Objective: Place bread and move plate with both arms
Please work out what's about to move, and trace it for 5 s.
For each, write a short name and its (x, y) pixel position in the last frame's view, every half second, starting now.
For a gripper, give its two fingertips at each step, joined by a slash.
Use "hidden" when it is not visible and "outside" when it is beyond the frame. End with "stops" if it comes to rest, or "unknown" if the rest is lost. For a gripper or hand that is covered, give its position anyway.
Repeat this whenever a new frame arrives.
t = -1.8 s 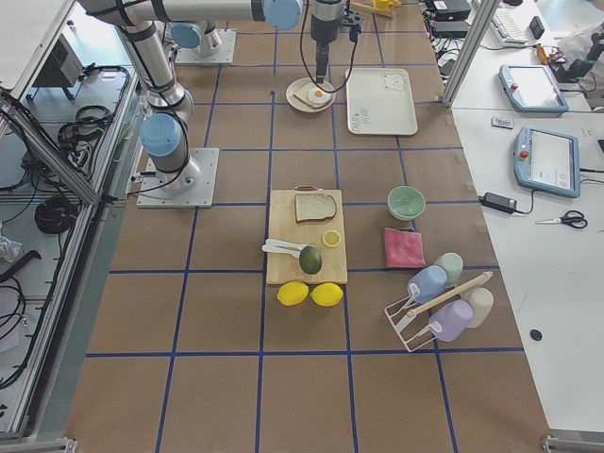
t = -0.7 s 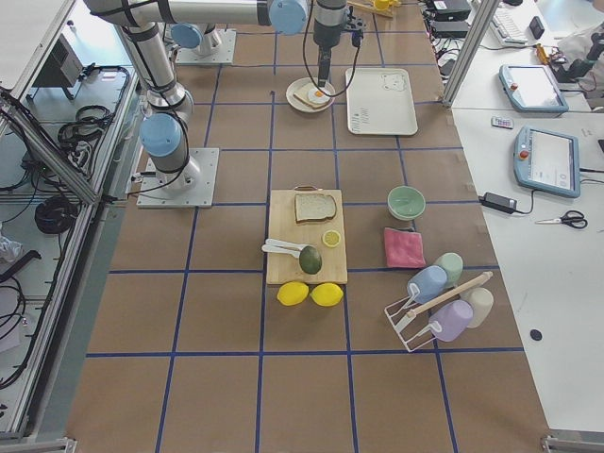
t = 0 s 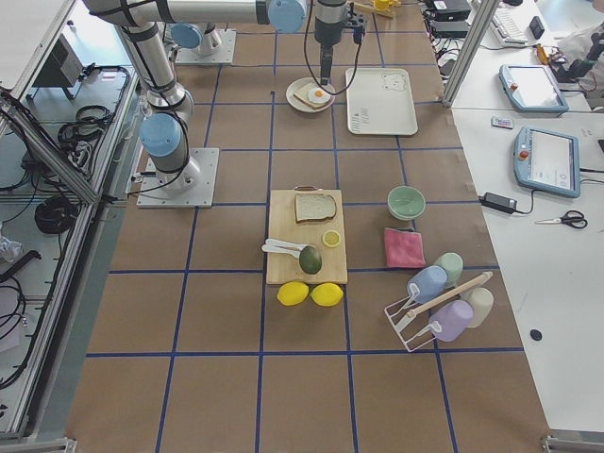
robot's right gripper: (325, 65)/(324, 85) (325, 68)/(324, 87) (324, 68)/(323, 87) (325, 70)/(323, 89) (324, 76)/(322, 95) (330, 104)/(327, 123) (334, 147)/(331, 167) (330, 172)/(327, 188) (328, 184)/(326, 196) (330, 190)/(328, 202) (330, 194)/(328, 202)

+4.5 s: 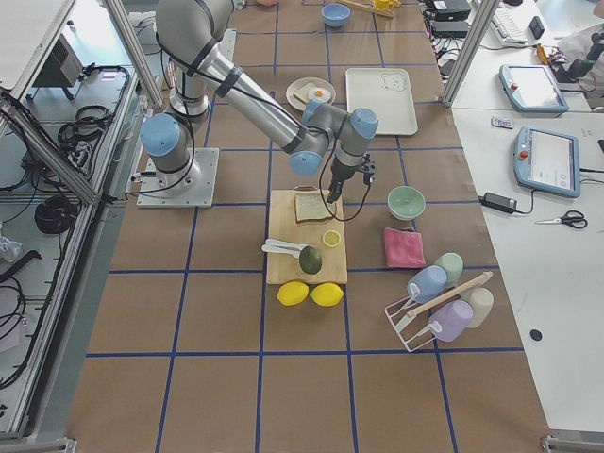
loose bread slice: (315, 208) (315, 208) (315, 208) (316, 207) (320, 196) (322, 169) (320, 140) (314, 114) (308, 87) stops
robot's right gripper: (331, 191)/(328, 202) (330, 194)/(328, 201) (328, 197)/(328, 198) (328, 191)/(328, 192) (334, 177)/(334, 177) (336, 155)/(336, 155) (333, 118)/(333, 119) (327, 81)/(327, 81) (319, 66)/(319, 66) (318, 70)/(318, 70) (320, 77)/(320, 77)

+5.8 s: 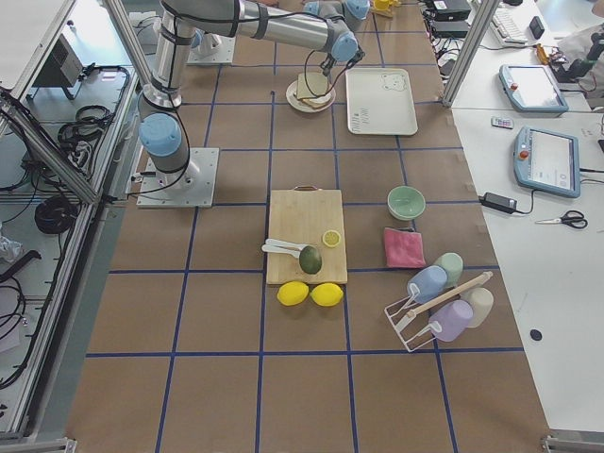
robot's left gripper: outside outside outside outside outside (322, 7)/(323, 20) (316, 38)/(316, 51) (316, 59)/(315, 72) (314, 68)/(314, 80) (313, 76)/(313, 79) (314, 75)/(314, 76)
robot's right gripper: (325, 74)/(324, 74) (328, 76)/(328, 76) (335, 69)/(329, 77) (343, 69)/(338, 79) (337, 63)/(340, 81) (319, 55)/(324, 73) (318, 62)/(321, 81) (332, 72)/(334, 91) (333, 78)/(335, 98) (333, 81)/(335, 101) (330, 83)/(331, 103)

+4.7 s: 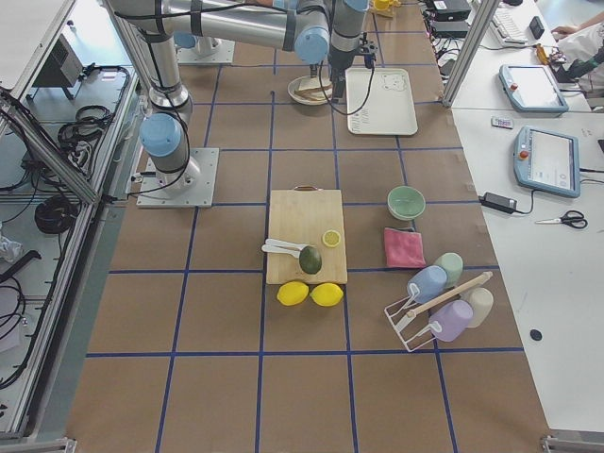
loose bread slice: (314, 84) (317, 87) (328, 81) (349, 72) (364, 76) (374, 84) (381, 91) stops
round white plate with food: (312, 91) (315, 93) (324, 89) (347, 79) (362, 82) (374, 90) (382, 96) stops
robot's left gripper: (313, 77)/(313, 78) (315, 75)/(315, 76) (322, 70)/(322, 71) (341, 61)/(341, 61) (359, 66)/(360, 67) (373, 76)/(373, 76) (374, 75)/(376, 77) (358, 50)/(364, 57) (333, 13)/(338, 21) outside outside
robot's right gripper: (333, 82)/(334, 102) (327, 82)/(328, 101) (316, 72)/(317, 91) (317, 69)/(318, 88) (321, 71)/(321, 89) (323, 70)/(323, 88) stops

